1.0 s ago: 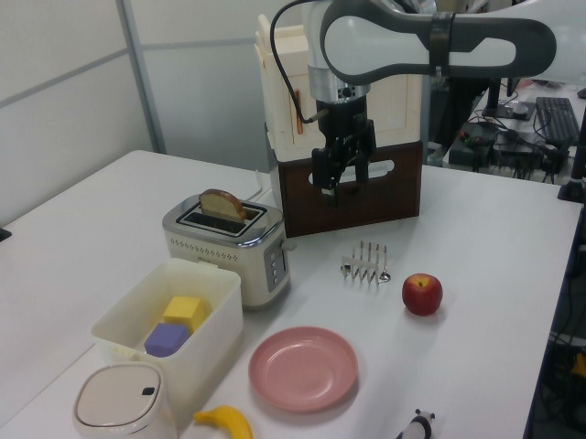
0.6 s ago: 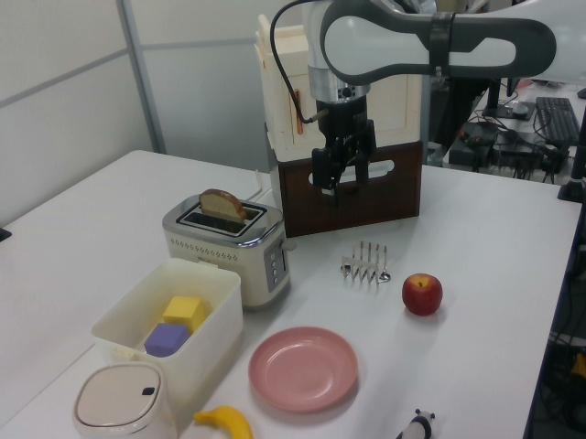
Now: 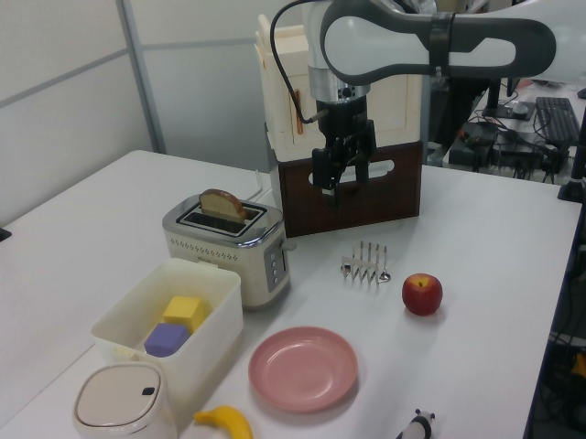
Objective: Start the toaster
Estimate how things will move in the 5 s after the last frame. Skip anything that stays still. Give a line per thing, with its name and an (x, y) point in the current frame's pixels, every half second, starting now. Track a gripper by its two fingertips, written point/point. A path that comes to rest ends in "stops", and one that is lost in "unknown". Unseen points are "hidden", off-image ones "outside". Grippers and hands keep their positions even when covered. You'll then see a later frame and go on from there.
toaster lever: (289, 245) (289, 245) (289, 245) (289, 245) (289, 245) (289, 246) (289, 254) (291, 268) (288, 244) stops
slice of bread: (223, 209) (223, 209) (223, 209) (223, 209) (223, 209) (223, 210) (223, 216) (226, 225) (223, 209) stops
gripper: (362, 182)/(334, 205) (362, 182)/(335, 205) (362, 183)/(336, 205) (356, 192)/(345, 205) (323, 199)/(323, 200) (303, 220)/(303, 220) (291, 248)/(291, 248) (292, 264)/(292, 264) (290, 225)/(290, 225) (343, 203)/(333, 216) (364, 181)/(334, 205)

